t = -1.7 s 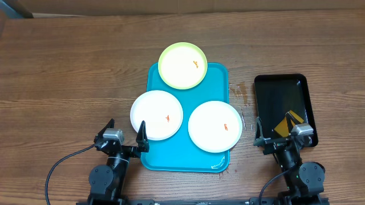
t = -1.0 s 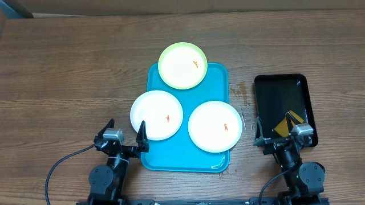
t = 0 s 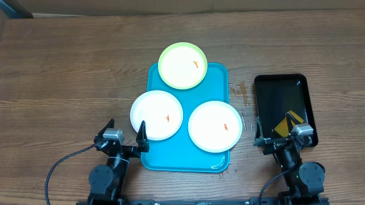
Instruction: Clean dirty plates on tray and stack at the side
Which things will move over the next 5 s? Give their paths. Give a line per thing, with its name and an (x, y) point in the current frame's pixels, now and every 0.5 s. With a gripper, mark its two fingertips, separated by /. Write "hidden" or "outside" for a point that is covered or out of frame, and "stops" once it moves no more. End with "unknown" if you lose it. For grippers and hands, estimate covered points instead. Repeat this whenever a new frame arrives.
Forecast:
yellow and green sponge: (289, 124) (289, 124) (289, 124) (288, 124) (288, 125) (288, 126) (286, 126) (286, 124) (292, 118) (284, 114) (286, 118)
robot's left gripper: (114, 120)/(143, 122) (114, 120)/(143, 122) (122, 121)/(146, 122) (124, 120)/(149, 124) (122, 101)/(152, 96) (140, 104)/(167, 101) (143, 107)/(171, 110) (142, 103)/(170, 108) stops
robot's right gripper: (260, 120)/(290, 116) (260, 120)/(290, 116) (257, 121)/(284, 116) (252, 127)/(278, 119) (252, 98)/(282, 99) (274, 100)/(297, 114) (288, 128)/(301, 140) (295, 123)/(299, 126) (299, 115)/(304, 117) (292, 110)/(298, 112) (292, 113)/(300, 114)

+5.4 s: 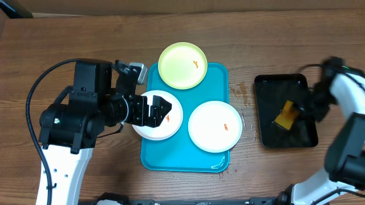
yellow and green sponge: (287, 115) (287, 117) (291, 118) (290, 118) (283, 119) (277, 118) (275, 116) (272, 113) (271, 112) (274, 119) (274, 123)
robot's left gripper: (142, 101)/(170, 107) (142, 98)/(171, 105) (142, 98)/(171, 105) (142, 98)/(171, 105) (142, 98)/(171, 105) (142, 98)/(171, 105) (142, 98)/(171, 105) (142, 98)/(170, 105) (142, 98)/(170, 105) (136, 104)/(165, 107) (143, 116)/(171, 118)
robot's right gripper: (300, 116)/(308, 122) (296, 121)/(300, 125) (308, 122)/(308, 122) (292, 113)/(292, 113) (288, 117)/(292, 117) (279, 117)/(283, 117) (273, 118)/(279, 119) (278, 102)/(287, 105) (271, 116)/(277, 120) (281, 115)/(288, 119) (281, 120)/(289, 124)

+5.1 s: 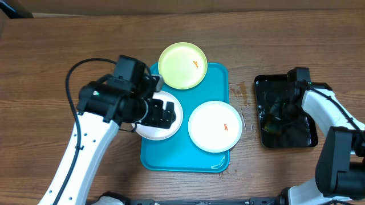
yellow and green sponge: (274, 124) (275, 128) (276, 125) (275, 125) (275, 125) (274, 122) (257, 123) (227, 130) (214, 133) (227, 132) (245, 121)
robot's left gripper: (148, 116)/(176, 119) (158, 117)/(183, 120) (174, 120)/(191, 122) (183, 124)/(196, 124) (185, 125)/(196, 127) (189, 128)/(190, 128) (184, 129)/(184, 129) stops
robot's right gripper: (283, 123)/(287, 125) (286, 125)/(286, 125) (285, 123)/(285, 123) (285, 123)/(285, 123) (285, 123)/(285, 123) (285, 124)/(285, 124) (254, 114)/(254, 114) (214, 125)/(214, 125) (223, 133)/(223, 133) (242, 131)/(242, 131) (251, 118)/(251, 118)

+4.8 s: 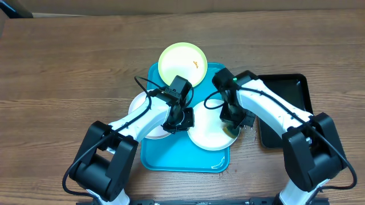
white plate: (213, 125) (210, 125) (208, 124) (208, 123) (215, 111) (221, 99) (235, 90) (265, 84) (281, 79) (282, 76) (281, 75)
yellow and green sponge: (232, 129) (261, 111) (273, 111) (278, 117) (278, 117) (278, 117) (278, 117) (278, 117) hidden hidden hidden
robot's left gripper: (186, 128)/(186, 128) (182, 127)/(183, 127) (182, 127)/(182, 127) (178, 128)/(183, 127) (184, 123)/(184, 123) (184, 118)/(184, 118) (210, 71)/(210, 71) (245, 70)/(245, 70) (271, 67)/(271, 67) (269, 61)/(269, 61) (269, 61)/(270, 61)
robot's right gripper: (247, 127)/(247, 127) (262, 109)/(262, 109) (287, 113)/(291, 116) (290, 86)/(307, 98) (347, 96)/(357, 117) (346, 94)/(356, 116) stops

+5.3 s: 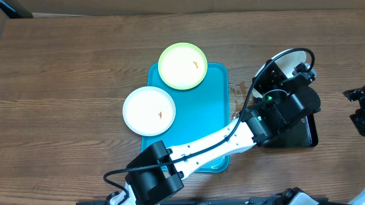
white plate: (280, 74) (277, 74) (270, 80) (262, 85) (146, 87) (90, 103) (81, 116) stops
robot's left gripper: (270, 61)/(270, 61) (266, 61)/(266, 61) (259, 68)/(259, 68) (236, 72)/(236, 72) (96, 80)/(96, 80) (57, 127)/(57, 127) (63, 126)/(77, 108) (115, 95)/(137, 90) (127, 93)/(150, 92) stops
robot's right gripper: (345, 95)/(354, 116) (345, 95)/(354, 116) (344, 95)/(354, 117) (343, 94)/(353, 115) (321, 90)/(335, 108) (303, 90)/(320, 105) (296, 94)/(313, 105) (263, 117)/(275, 121) (261, 118)/(271, 120) (263, 117)/(267, 118) (264, 118)/(265, 118)

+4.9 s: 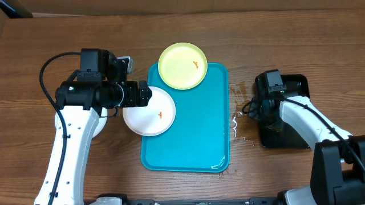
yellow and green sponge: (278, 117) (272, 122) (262, 122) (255, 121) (254, 122) (255, 123) (256, 124) (258, 127) (257, 123) stops
black water tray: (285, 111) (281, 117) (271, 116) (263, 115) stops
robot's left gripper: (127, 95)/(151, 94) (127, 96)/(151, 94) (127, 96)/(151, 94) (127, 96)/(151, 94) (114, 107)/(139, 102) (110, 114)/(135, 110) (118, 113)/(141, 109) (115, 108)/(142, 104) (114, 108)/(142, 105) (102, 118)/(131, 110) (117, 114)/(129, 112)
robot's right gripper: (265, 118)/(266, 118) (263, 118)/(263, 118) (247, 119)/(247, 119) (240, 123)/(249, 123) (242, 108)/(257, 111) (263, 117)/(271, 120) (267, 123)/(268, 124) (266, 123)/(267, 123) (263, 116)/(276, 120) (267, 123)/(267, 123) (267, 124)/(267, 124)

